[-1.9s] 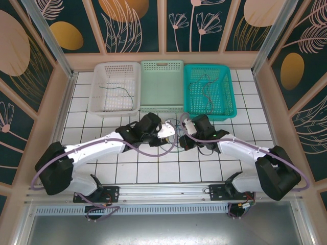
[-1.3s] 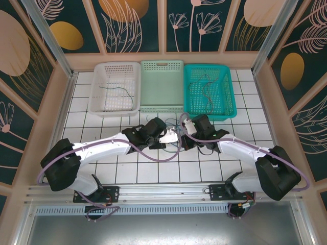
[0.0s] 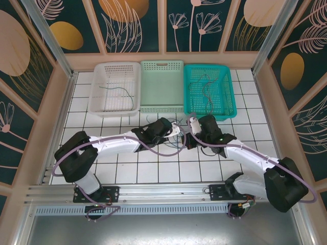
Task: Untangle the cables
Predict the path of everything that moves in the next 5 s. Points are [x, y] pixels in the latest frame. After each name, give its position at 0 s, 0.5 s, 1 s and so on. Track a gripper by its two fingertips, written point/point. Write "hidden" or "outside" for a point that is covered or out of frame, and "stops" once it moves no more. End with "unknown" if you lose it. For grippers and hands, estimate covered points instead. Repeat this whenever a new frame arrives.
thin green cable: [177, 136] [177, 132] [171, 133] [164, 134] [158, 132] [157, 130] [159, 128] [160, 127] [161, 125] stops
robot's left gripper: [162, 127]/[163, 128] [153, 110]/[154, 111] [141, 119]/[142, 119] [139, 115]/[139, 114] [128, 117]/[129, 117] [133, 118]/[134, 118] [135, 116]/[136, 116] [138, 116]/[139, 116] [137, 115]/[138, 115] [138, 113]/[139, 113] [140, 112]/[140, 113]
robot's right gripper: [181, 139]/[182, 139] [185, 135]/[185, 135] [190, 131]/[190, 131] [190, 132]/[190, 132] [196, 134]/[200, 137] [192, 138]/[198, 140] [175, 143]/[183, 139] [165, 140]/[174, 136] [164, 137]/[173, 133] [164, 142]/[173, 137] [165, 142]/[166, 141]

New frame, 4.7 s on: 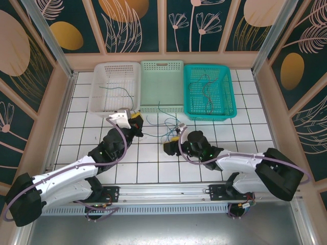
thin green cable: [162, 124] [159, 124] [157, 124] [159, 125] [166, 135] [167, 135] [166, 131] [167, 128] [150, 111] [141, 90] [111, 82]
robot's left gripper: [139, 113]/[140, 113] [137, 111]/[138, 111] [131, 108]/[132, 108] [143, 111]/[144, 111] [152, 114]/[152, 115] [153, 113]/[153, 114] [133, 112]/[133, 112] [133, 113]/[134, 113] [121, 104]/[122, 104] [101, 87]/[102, 87] [86, 81]/[87, 81]
robot's right gripper: [163, 144]/[171, 140] [166, 142]/[166, 142] [166, 146]/[176, 143] [176, 131]/[188, 127] [170, 125]/[182, 121] [166, 120]/[171, 118] [184, 115]/[184, 115] [197, 112]/[197, 113] [181, 98]/[189, 103] [188, 104]/[197, 108] [190, 111]/[199, 114]

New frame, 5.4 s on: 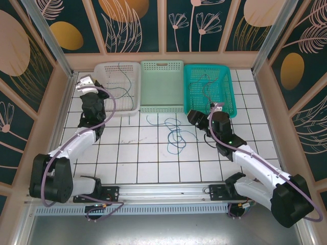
thin green cable: [120, 86] [125, 91] [122, 94] [119, 95] [118, 97] [118, 98] stops
thin blue cable: [181, 133] [181, 133] [181, 133] [181, 133] [181, 133] [180, 132] [179, 131] [177, 127] [174, 115] [171, 89] [166, 78]
robot's left gripper: [92, 81]/[92, 80] [98, 84]/[98, 84] [91, 89]/[109, 83] [99, 89]/[117, 85] [115, 104]/[132, 102] [115, 108]/[132, 106] [128, 109]/[144, 112] [159, 113]/[167, 128] [154, 109]/[165, 124] [137, 109]/[152, 121] [135, 111]/[151, 121]
robot's right gripper: [191, 112]/[201, 116] [192, 113]/[202, 117] [192, 116]/[202, 119] [183, 133]/[193, 135] [180, 145]/[187, 146] [182, 146]/[182, 146] [183, 131]/[183, 131] [185, 116]/[185, 116] [184, 94]/[184, 94] [181, 71]/[181, 71] [174, 62]/[174, 62]

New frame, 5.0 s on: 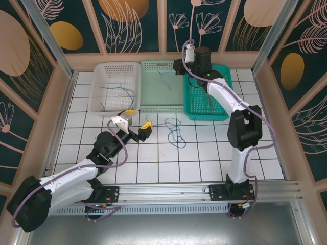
thin blue cable: [166, 78] [166, 88] [167, 93] stops
thin blue cable: [174, 130] [174, 130] [174, 130] [174, 130] [174, 130] [174, 130] [174, 130] [173, 128] [172, 128] [168, 116] [166, 108]
thin blue cable: [173, 134] [173, 134] [173, 134] [173, 134] [173, 134] [173, 134] [173, 134] [172, 134] [172, 133] [169, 129] [169, 126]
robot's left gripper: [135, 111]/[151, 121] [133, 113]/[149, 123] [133, 115]/[149, 123] [137, 118]/[152, 125] [139, 117]/[154, 124] [139, 117]/[154, 124] [139, 117]/[154, 124] [139, 117]/[154, 124] [138, 117]/[153, 124] [136, 117]/[152, 124] [144, 119]/[158, 127]
robot's right gripper: [173, 63]/[174, 63] [168, 79]/[171, 79] [169, 90]/[176, 90] [173, 120]/[180, 120] [172, 123]/[178, 125] [171, 127]/[178, 129] [170, 123]/[176, 125] [168, 121]/[171, 121] [169, 125]/[169, 125] [166, 115]/[167, 115] [167, 104]/[167, 104]

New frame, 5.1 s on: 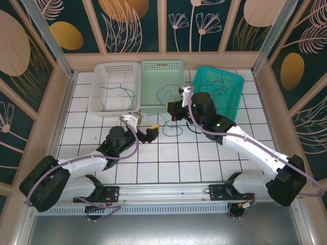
thin blue cable: [166, 107] [170, 111] [173, 113] [176, 114] [180, 118] [181, 121] [180, 119] [177, 121] [173, 123] [165, 123] [158, 123]
robot's left gripper: [144, 117]/[158, 125] [148, 95]/[162, 102] [164, 97]/[172, 104] [168, 101]/[172, 105] [166, 104]/[168, 106] [157, 101]/[163, 105] [165, 105]/[173, 112] [171, 108]/[175, 112] [166, 106]/[166, 106] [156, 101]/[157, 101] [141, 98]/[141, 98]
robot's right gripper: [167, 104]/[168, 104] [171, 108]/[171, 108] [173, 111]/[173, 111] [174, 111]/[174, 110] [180, 110]/[180, 110] [181, 113]/[181, 113] [180, 111]/[180, 111] [176, 111]/[176, 111] [176, 116]/[176, 116] [176, 122]/[176, 122] [180, 127]/[180, 127]

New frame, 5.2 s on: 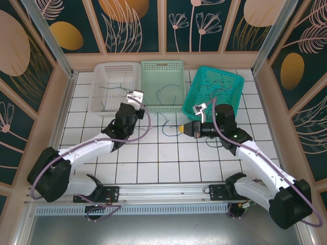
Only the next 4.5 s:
thin blue cable: [156, 123] [153, 124] [153, 120] [154, 120] [158, 121] [168, 122] [171, 119] [171, 115] [171, 112] [172, 115]
robot's left gripper: [136, 96]/[137, 96] [141, 99]/[141, 99] [146, 99]/[147, 99] [149, 100]/[149, 100] [148, 101]/[148, 101] [147, 106]/[148, 106] [150, 115]/[158, 120] [168, 127]/[175, 135] [172, 120]/[172, 120] [145, 104]/[145, 104]
robot's right gripper: [179, 129]/[179, 129] [176, 128]/[182, 128] [161, 123]/[168, 123] [158, 115]/[160, 115] [163, 118]/[163, 118] [175, 115]/[175, 115] [177, 110]/[177, 110] [176, 106]/[176, 106] [179, 106]/[179, 106] [185, 121]/[185, 121]

